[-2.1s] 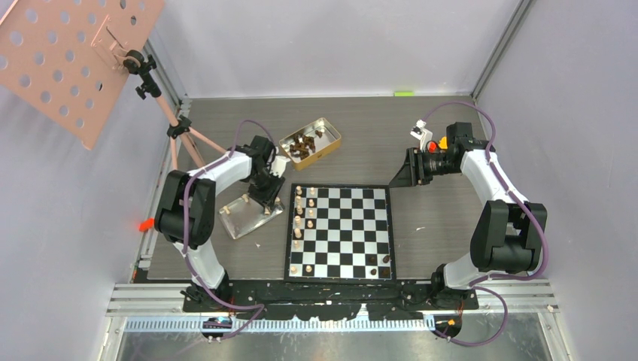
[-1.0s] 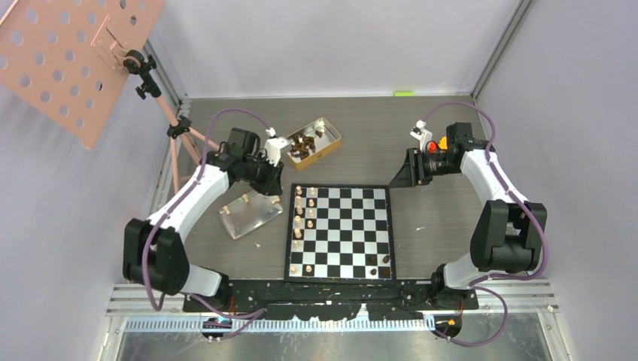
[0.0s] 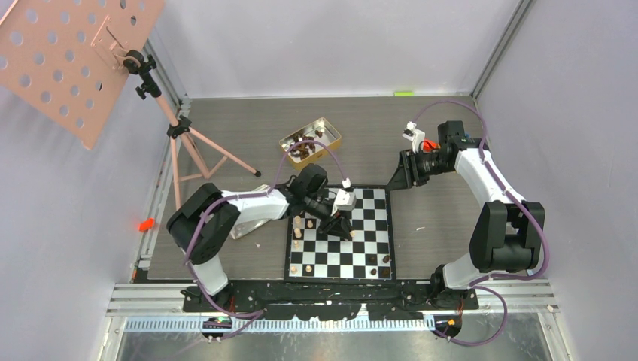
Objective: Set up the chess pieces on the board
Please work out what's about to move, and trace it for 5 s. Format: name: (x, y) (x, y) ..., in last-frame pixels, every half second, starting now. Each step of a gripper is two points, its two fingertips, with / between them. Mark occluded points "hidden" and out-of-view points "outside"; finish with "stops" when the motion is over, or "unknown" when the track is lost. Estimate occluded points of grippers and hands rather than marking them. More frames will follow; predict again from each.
light wooden chess piece: (351, 235) (351, 237) (350, 238) (350, 239) (350, 239) (350, 239) hidden (344, 237) (328, 238) hidden hidden
robot's left gripper: (353, 234)/(352, 238) (356, 237)/(355, 241) (355, 236)/(352, 245) (350, 220)/(347, 235) (292, 182)/(298, 196) (260, 169)/(272, 180) (258, 168)/(270, 179) (256, 167)/(269, 178) (242, 160)/(259, 170) (213, 159)/(237, 163) (199, 162)/(224, 162)
robot's right gripper: (387, 188)/(394, 186) (388, 188)/(394, 186) (388, 189)/(394, 187) (383, 197)/(390, 193) (364, 227)/(370, 214) (354, 243)/(357, 229) (352, 245)/(352, 237) (349, 239)/(349, 235) (334, 237)/(334, 233) (305, 248)/(304, 243) (298, 255)/(297, 251)

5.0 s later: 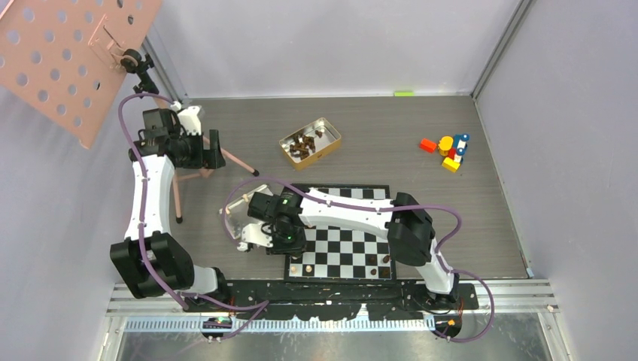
robot's left gripper: (198, 162)/(224, 162) (197, 161)/(223, 161) (196, 161)/(223, 161) (197, 160)/(223, 161) (198, 162)/(224, 162) (198, 162)/(224, 163) (198, 163)/(224, 163) (198, 163)/(224, 163) (200, 164)/(226, 166) (228, 184)/(249, 191) (261, 188)/(272, 203)
robot's right gripper: (298, 255)/(297, 251) (298, 256)/(297, 252) (299, 258)/(298, 254) (299, 258)/(298, 254) (299, 259)/(298, 252) (297, 256)/(296, 253) (296, 258)/(296, 254) (297, 258)/(296, 252) (298, 253)/(297, 242) (320, 200)/(322, 190) (361, 196)/(366, 189)

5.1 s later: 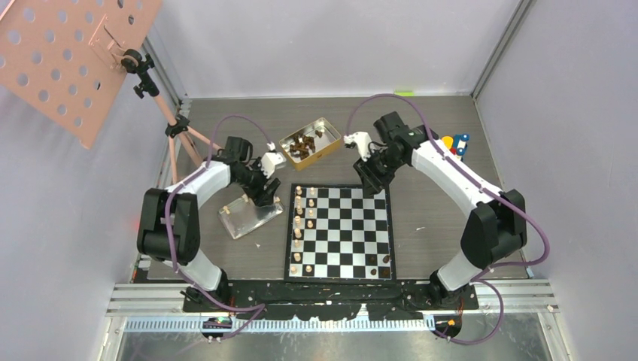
light wooden pawn: (276, 200) hidden hidden hidden hidden hidden hidden hidden (322, 234) (322, 234) hidden
robot's left gripper: (264, 189)/(273, 203) (272, 195)/(277, 205) (273, 199)/(275, 202) (264, 195)/(265, 196) (304, 200)/(304, 202) (322, 226)/(321, 228) (326, 228)/(322, 233) (330, 223)/(323, 236) (320, 210)/(318, 230) (325, 214)/(326, 234) (325, 222)/(325, 235)
robot's right gripper: (365, 195)/(370, 188) (371, 197)/(376, 191) (370, 197)/(375, 192) (371, 199)/(376, 194) (384, 191)/(390, 187) (393, 184)/(399, 181) stops

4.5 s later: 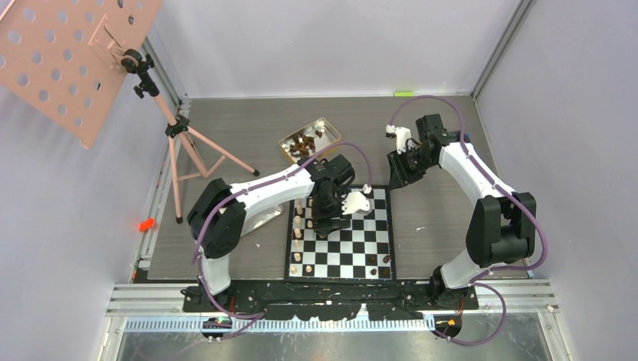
robot's left gripper: (325, 216)/(325, 235) (325, 223)/(325, 235) (322, 230)/(322, 233) (312, 234)/(312, 237) (313, 233)/(313, 235) (312, 232)/(312, 236) (312, 230)/(312, 238) (308, 213)/(310, 226) (256, 185)/(269, 202) (239, 188)/(251, 199) (239, 192)/(249, 201)

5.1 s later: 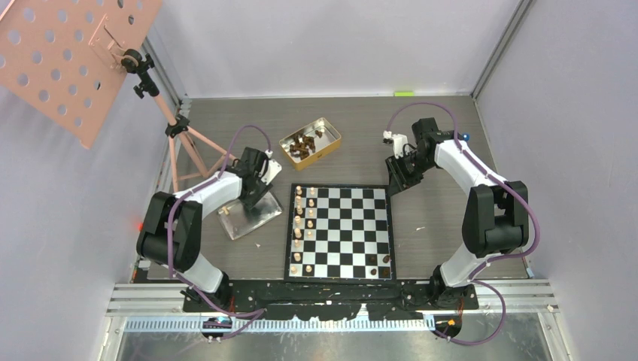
robot's left gripper: (239, 193)/(249, 202) (241, 196)/(247, 201) (242, 196)/(246, 200) (244, 195)/(247, 198) (251, 197)/(254, 199) (270, 196)/(272, 199) (301, 232)/(301, 234) (311, 245)/(311, 248) stops

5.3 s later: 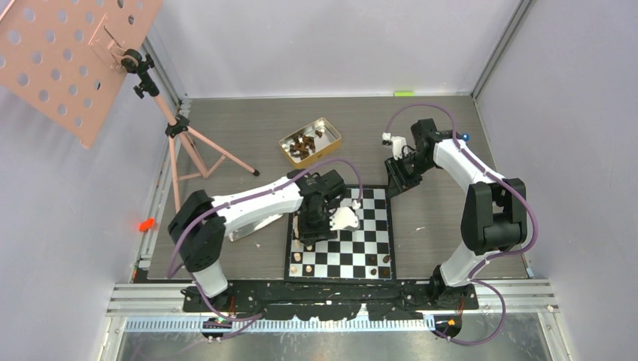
robot's left gripper: (309, 233)/(309, 244) (260, 195)/(268, 208) (227, 202)/(239, 214) (221, 201)/(232, 210) (220, 203)/(230, 211) (218, 207)/(227, 214) (222, 211)/(228, 215) (236, 211)/(242, 215) (275, 205)/(279, 210) (323, 238)/(324, 243) (330, 250)/(332, 254)

